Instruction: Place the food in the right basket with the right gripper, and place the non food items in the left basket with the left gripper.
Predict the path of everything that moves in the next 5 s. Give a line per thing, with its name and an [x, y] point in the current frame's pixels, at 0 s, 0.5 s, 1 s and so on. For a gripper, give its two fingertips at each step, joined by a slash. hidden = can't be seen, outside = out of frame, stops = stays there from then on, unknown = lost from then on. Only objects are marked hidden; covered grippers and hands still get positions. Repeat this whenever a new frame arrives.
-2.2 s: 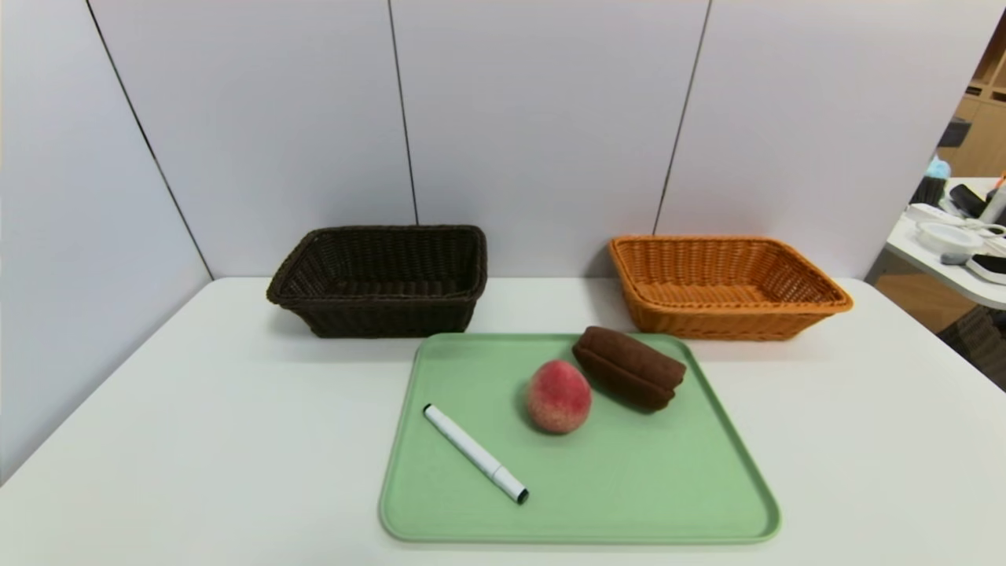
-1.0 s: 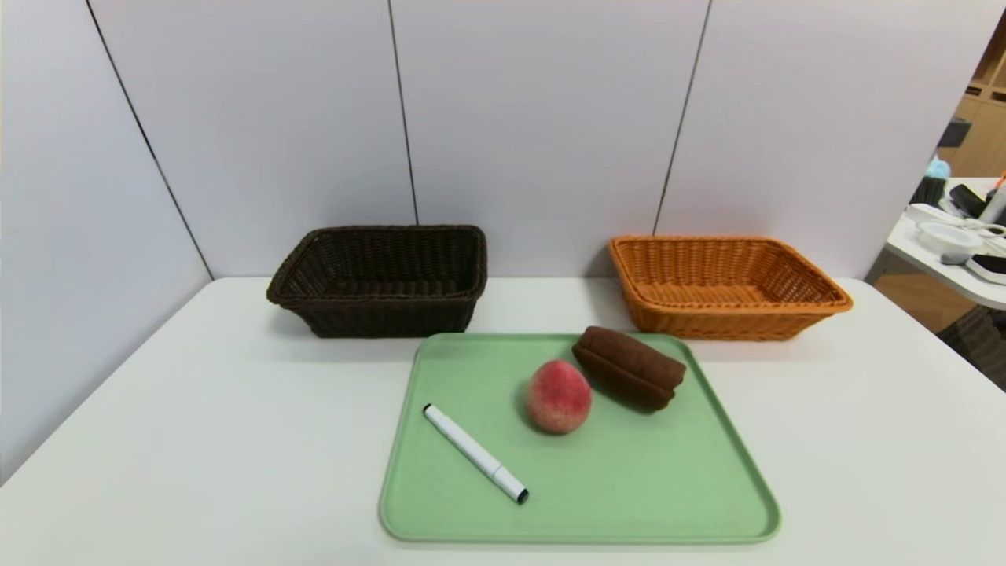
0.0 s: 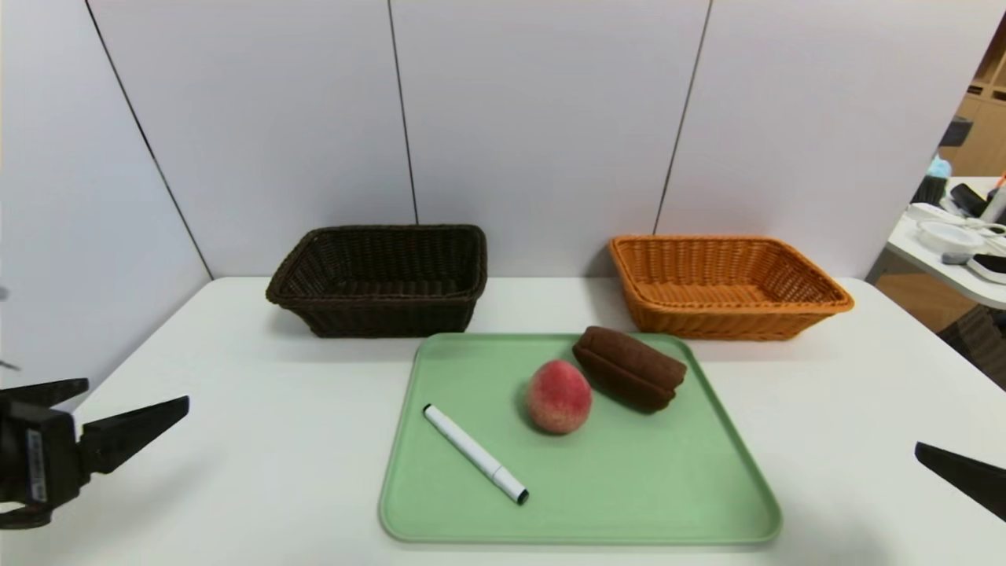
robot's left gripper: [78, 399]/[178, 412] [160, 377]/[244, 387] [230, 380]/[311, 386] [306, 403]/[393, 409] [358, 434]/[452, 432] [380, 440]/[473, 428] [403, 437]/[490, 414] [409, 433]/[492, 404] [411, 434]/[490, 403] [411, 436]/[489, 402] [411, 443]/[488, 409]
robot's right gripper: [918, 461]/outside [841, 427]/[917, 412] [807, 426]/[879, 413] [804, 421]/[875, 408] [801, 425]/[872, 411] [806, 430]/[878, 415] [813, 432]/[886, 417] [814, 437]/[885, 420] [808, 436]/[877, 418] stops

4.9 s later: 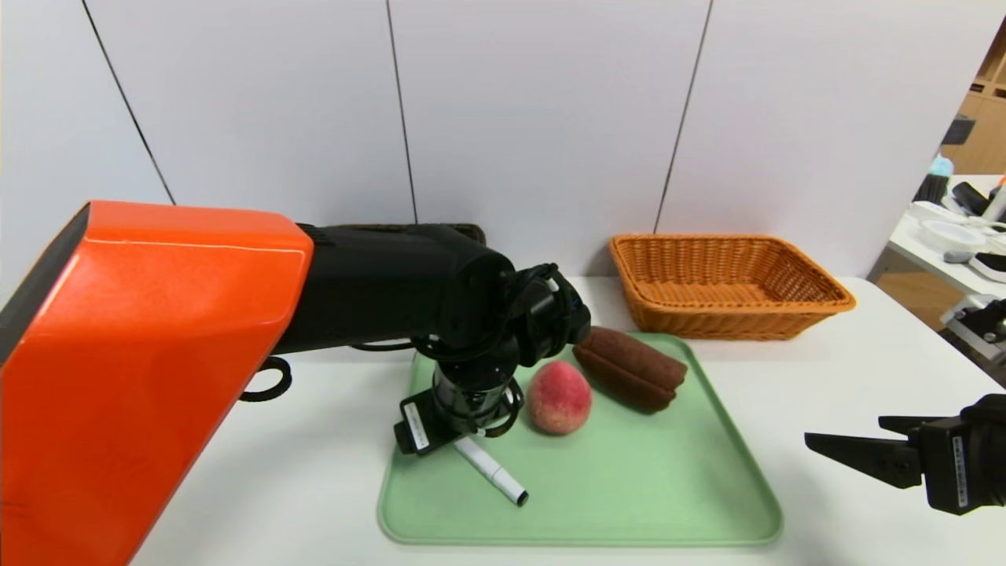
white marker pen: [475, 454] [474, 456] [472, 464] [470, 456] [446, 412] [398, 357] [344, 299] [331, 263] [339, 254] [352, 256] [365, 258]
robot's left gripper: [411, 442]/[488, 408] [418, 443]/[484, 413] [450, 433]/[457, 430] [448, 423]/[454, 420] [429, 377]/[436, 374] [390, 339]/[397, 337] [339, 273]/[346, 273] [339, 238]/[345, 240] [350, 239]/[352, 244] [355, 244]/[356, 249] [382, 255]/[382, 260]
robot's right gripper: [807, 441]/[876, 423] [807, 442]/[876, 424] [807, 442]/[876, 424] [808, 443]/[877, 425] [814, 446]/[884, 429] [820, 449]/[890, 431] [826, 464]/[896, 446] [834, 488]/[906, 467] stops

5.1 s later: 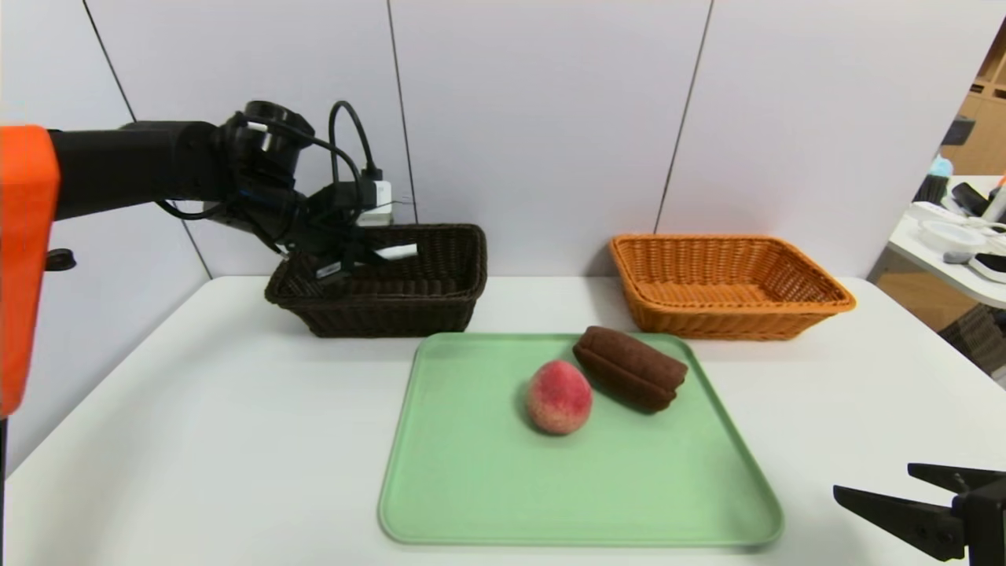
white marker pen: [366, 258] [375, 279] [378, 276] [384, 284] [389, 296] stops
robot's left gripper: [386, 259]/[386, 264] [396, 280]/[396, 285] [398, 277]/[399, 281] [397, 263]/[400, 279] [392, 243]/[403, 280] [377, 214]/[418, 231] [324, 263]/[385, 262] [314, 348]/[380, 364] [358, 376]/[403, 436] [359, 385]/[403, 450] [358, 387]/[402, 452]
robot's right gripper: [836, 494]/[906, 471] [836, 497]/[906, 474] [838, 497]/[908, 473] [843, 497]/[913, 472] [845, 499]/[915, 474] [845, 495]/[915, 470] [846, 490]/[917, 466] [829, 456]/[887, 427] [748, 424]/[795, 380] [613, 372]/[663, 330] [538, 361]/[599, 326]

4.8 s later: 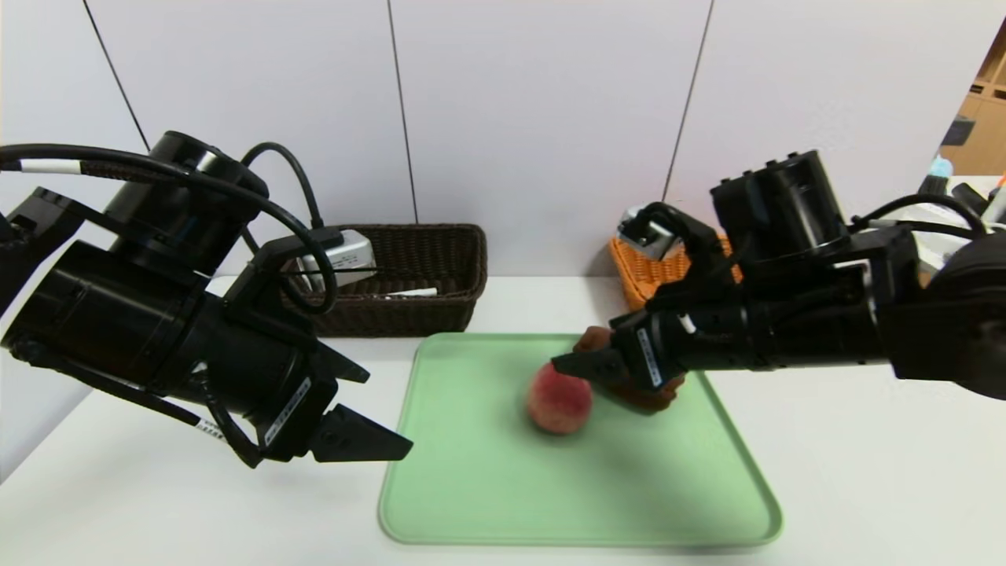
red peach: [558, 396] [558, 396] [558, 396] [558, 396] [558, 396] [556, 400] [567, 392] [624, 333] [682, 275] [723, 243] [725, 261]
robot's right gripper: [557, 366]/[614, 327] [526, 374]/[592, 341] [513, 407]/[578, 369] [514, 425]/[577, 386] [517, 430]/[579, 390] [527, 425]/[573, 395] [530, 419]/[571, 393] [559, 320]/[604, 303] [657, 234]/[702, 230] [699, 249]/[742, 247] [700, 266]/[739, 264]

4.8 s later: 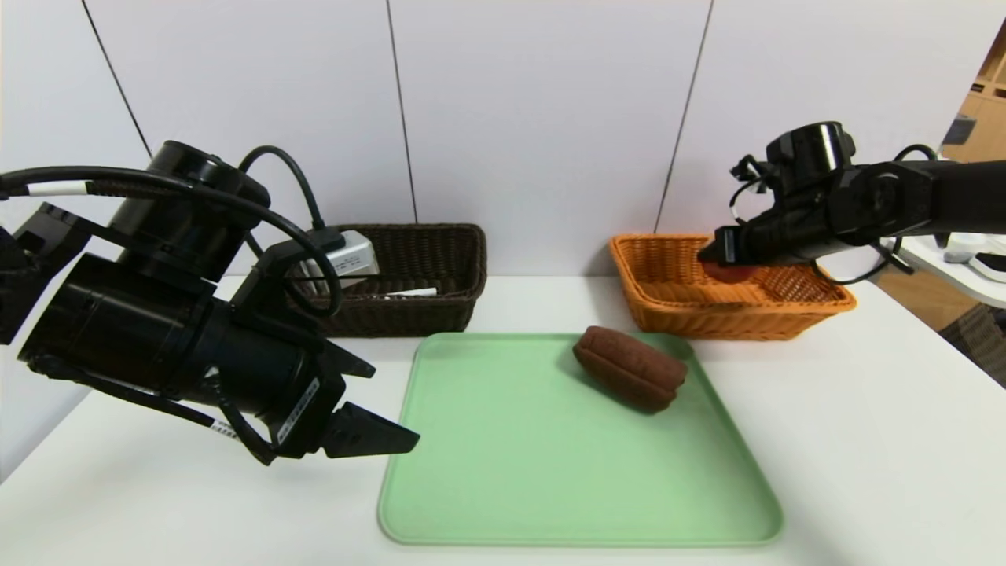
red peach: [729, 256] [719, 269] [713, 276] [712, 277] [712, 277] [712, 277] [712, 277] [712, 277] [712, 277] [712, 277] hidden
robot's right gripper: [703, 261]/[743, 259] [695, 276]/[732, 272] [693, 278]/[730, 275] [687, 274]/[737, 270] [699, 246]/[758, 241] [727, 229]/[798, 223] [755, 262]/[830, 254] [774, 324]/[845, 312] [719, 366]/[782, 337] [641, 380]/[699, 344] [611, 388]/[664, 352]

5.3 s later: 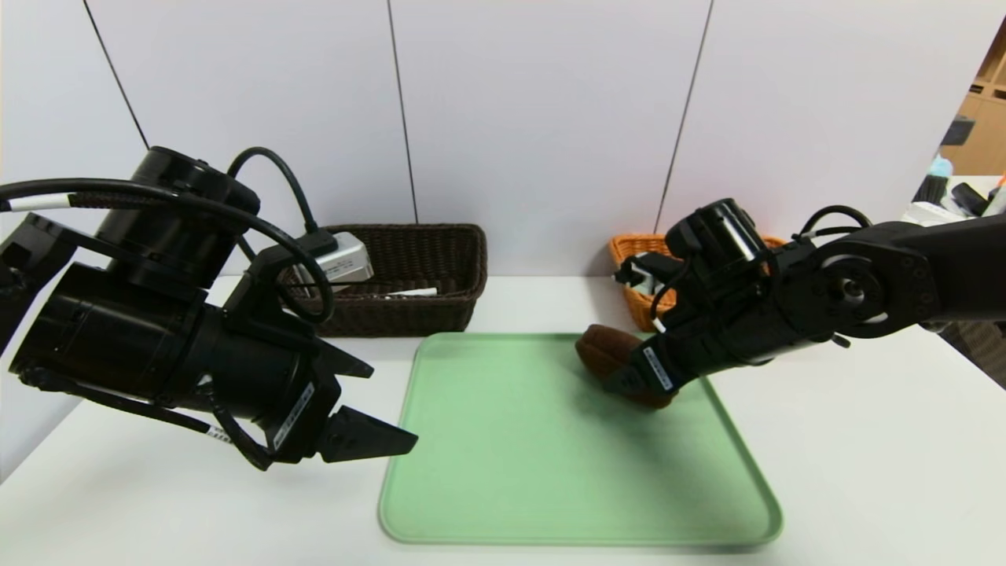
rolled brown towel: [629, 368] [627, 368] [627, 369] [626, 369] [606, 343] [568, 293] [530, 243] [478, 222] [442, 232] [432, 240] [431, 245]
robot's left gripper: [363, 381]/[408, 445] [360, 385]/[405, 448] [361, 382]/[406, 444] [360, 382]/[404, 445] [357, 380]/[401, 444] [347, 380]/[391, 447] [338, 375]/[385, 439] [326, 368]/[374, 428] [321, 361]/[370, 418] stops
robot's right gripper: [609, 388]/[661, 352] [607, 389]/[658, 352] [603, 392]/[654, 355] [613, 384]/[647, 360] [622, 369]/[634, 361] [597, 313]/[610, 305] [534, 253]/[548, 245] [473, 230]/[487, 223] [443, 233]/[456, 226] [433, 252]/[445, 245] [431, 256]/[444, 249]

